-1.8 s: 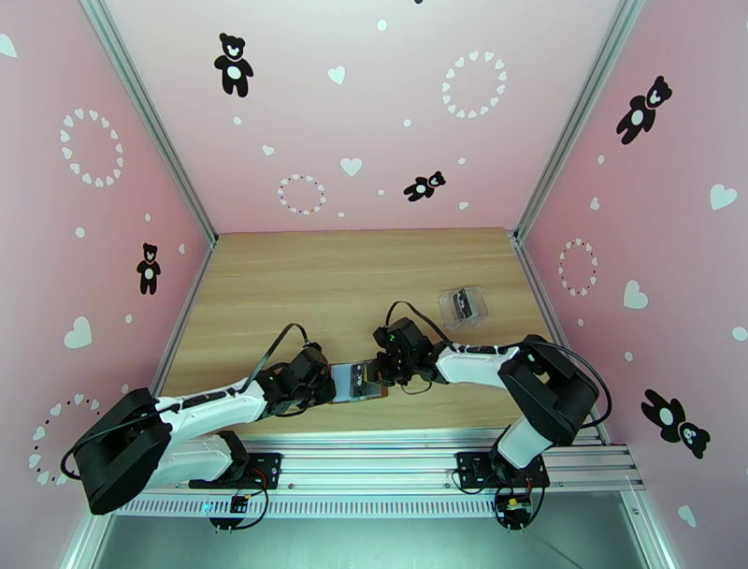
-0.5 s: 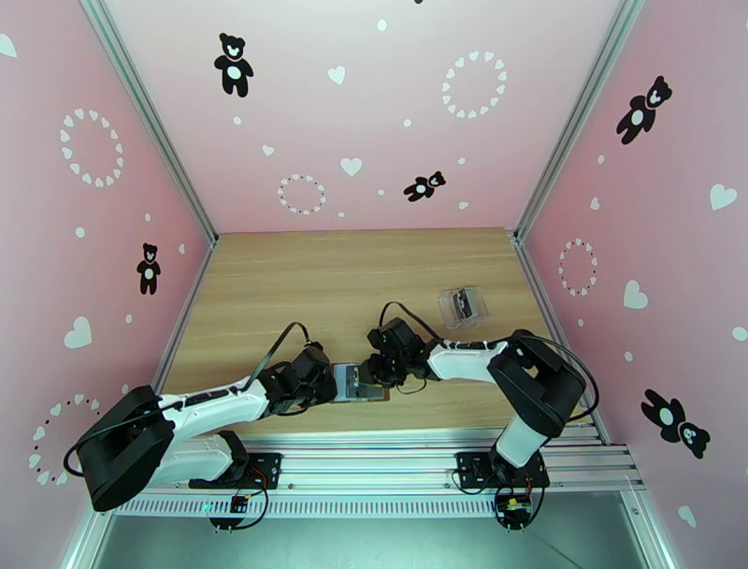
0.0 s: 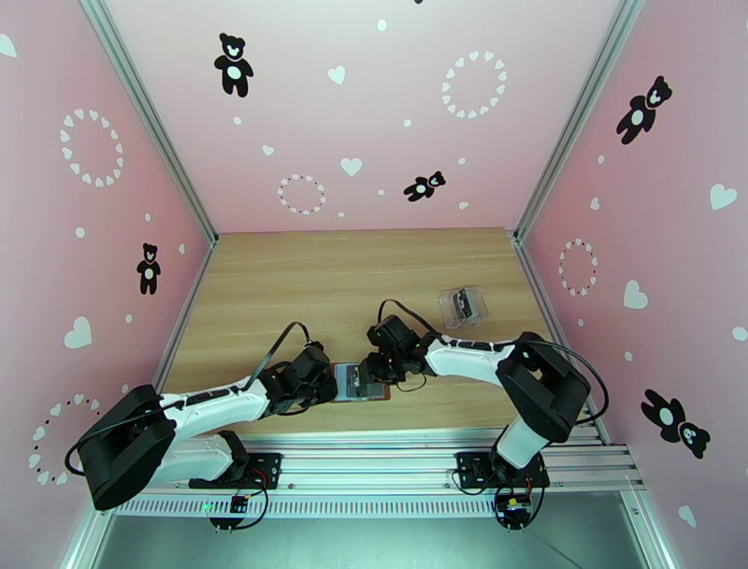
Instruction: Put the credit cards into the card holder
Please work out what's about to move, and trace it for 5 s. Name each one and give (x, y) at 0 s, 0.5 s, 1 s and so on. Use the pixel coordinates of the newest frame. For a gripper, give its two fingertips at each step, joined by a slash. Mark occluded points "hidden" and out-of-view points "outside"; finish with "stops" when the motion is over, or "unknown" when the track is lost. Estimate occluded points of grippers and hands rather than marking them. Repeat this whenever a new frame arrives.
left gripper: (337, 391)/(333, 386) (337, 391)/(333, 386) (337, 391)/(333, 386) (332, 391)/(329, 386) (328, 390)/(326, 385) (329, 390)/(327, 385) (334, 387)/(331, 383) (338, 385)/(335, 380) (344, 382)/(340, 378) (352, 378)/(348, 373) (360, 373)/(357, 369)
right gripper: (356, 376)/(358, 370) (351, 377)/(352, 371) (345, 376)/(346, 371) (345, 376)/(346, 371) (352, 380)/(351, 368) (353, 380)/(352, 369) (352, 380)/(351, 369) (351, 380)/(350, 369) (352, 379)/(351, 368) (362, 374)/(360, 364) (371, 370)/(369, 359)

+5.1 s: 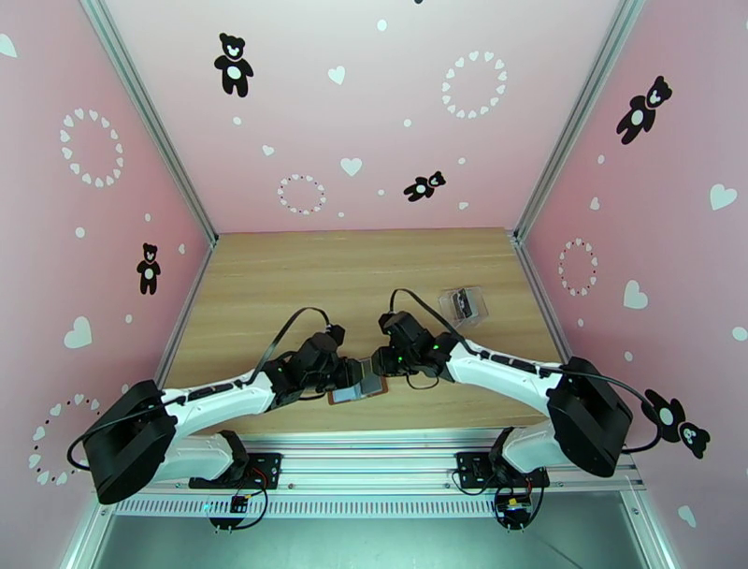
left gripper: (362, 372)/(359, 368) (353, 376)/(350, 371) (344, 379)/(341, 375) (334, 383)/(332, 378) stops
right gripper: (374, 369)/(372, 358) (402, 347)/(404, 340) (431, 325)/(437, 322) (459, 303)/(470, 303) (457, 307)/(469, 307) (458, 306)/(469, 306) (462, 301)/(471, 301) stops

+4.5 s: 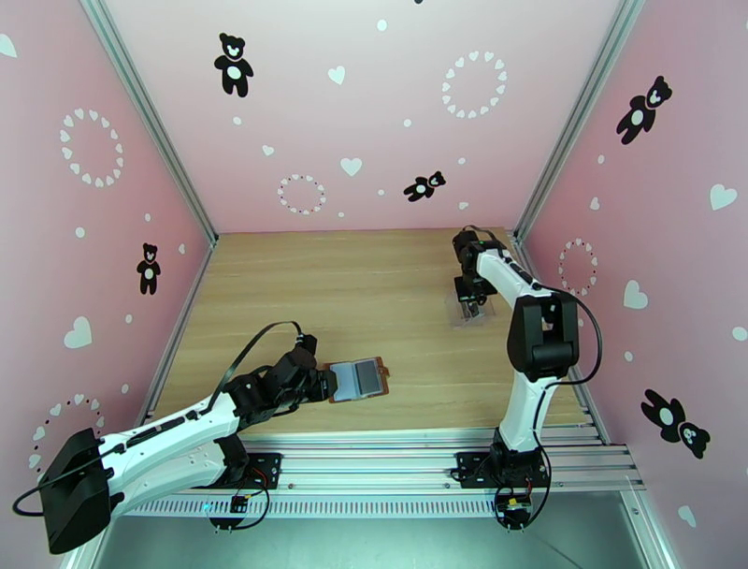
black VIP credit card: (469, 304) (469, 303) (445, 303) (406, 306) (377, 331) (348, 356) (365, 395) (370, 406) stops
left gripper: (337, 384)/(334, 379) (337, 384)/(334, 379) (341, 379)/(339, 375) (349, 371)/(346, 366) (349, 368)/(342, 360) (349, 364)/(339, 354) (344, 361)/(337, 355) (341, 378)/(337, 373) (343, 411)/(339, 402) (354, 413)/(349, 404) (363, 409)/(357, 401)
right gripper: (466, 302)/(471, 302) (466, 300)/(470, 300) (445, 304)/(449, 302) (413, 310)/(414, 306) (386, 334)/(387, 329) (359, 357)/(361, 352) (360, 358)/(362, 353) (374, 372)/(374, 367) (380, 389)/(378, 383) (377, 393)/(375, 387) (373, 395)/(371, 389)

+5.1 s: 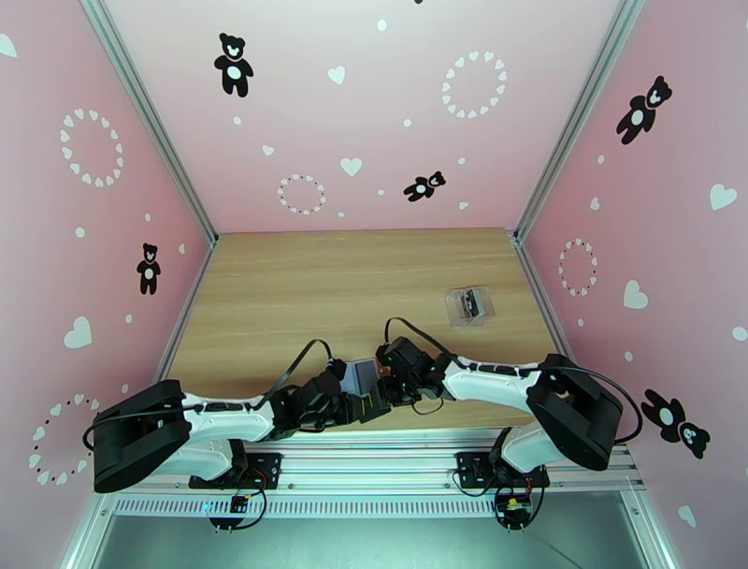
black VIP credit card: (373, 405) (365, 403) (354, 383) (335, 317) (353, 305) (361, 299) (360, 299) (362, 303) stops
left gripper: (365, 409)/(359, 400) (360, 403)/(358, 399) (348, 386)/(345, 381) (333, 324)/(328, 321) (352, 308)/(347, 306) (361, 300)/(356, 299) (360, 302)/(356, 299) (362, 306)/(358, 303) stops
right gripper: (372, 396)/(370, 390) (367, 396)/(366, 390) (370, 390)/(369, 384) (375, 352)/(377, 347) (370, 312)/(384, 320) (367, 293)/(389, 309) (367, 291)/(390, 310) (365, 291)/(386, 309) (366, 291)/(387, 310) (365, 294)/(384, 311) (363, 297)/(374, 307)

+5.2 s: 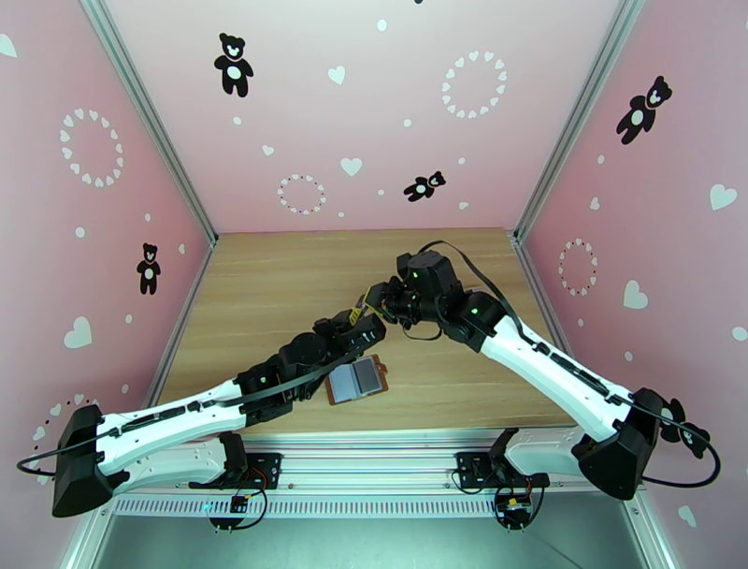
black VIP credit card: (362, 304) (363, 299) (367, 327) (363, 349) (359, 351) (360, 354) (361, 358) (365, 367) (365, 372) stops
left gripper: (363, 308)/(358, 306) (349, 337)/(349, 315) (350, 360)/(348, 344) (359, 362)/(349, 355) (357, 360)/(351, 355) (359, 362)/(351, 357) (354, 367)/(346, 361) (334, 379)/(329, 374) stops
right gripper: (363, 299)/(369, 304) (366, 292)/(368, 291) (367, 321)/(370, 316) (364, 345)/(369, 337) (362, 351)/(369, 338) (365, 352)/(372, 341) (365, 354)/(369, 347) (369, 362)/(369, 356) stops

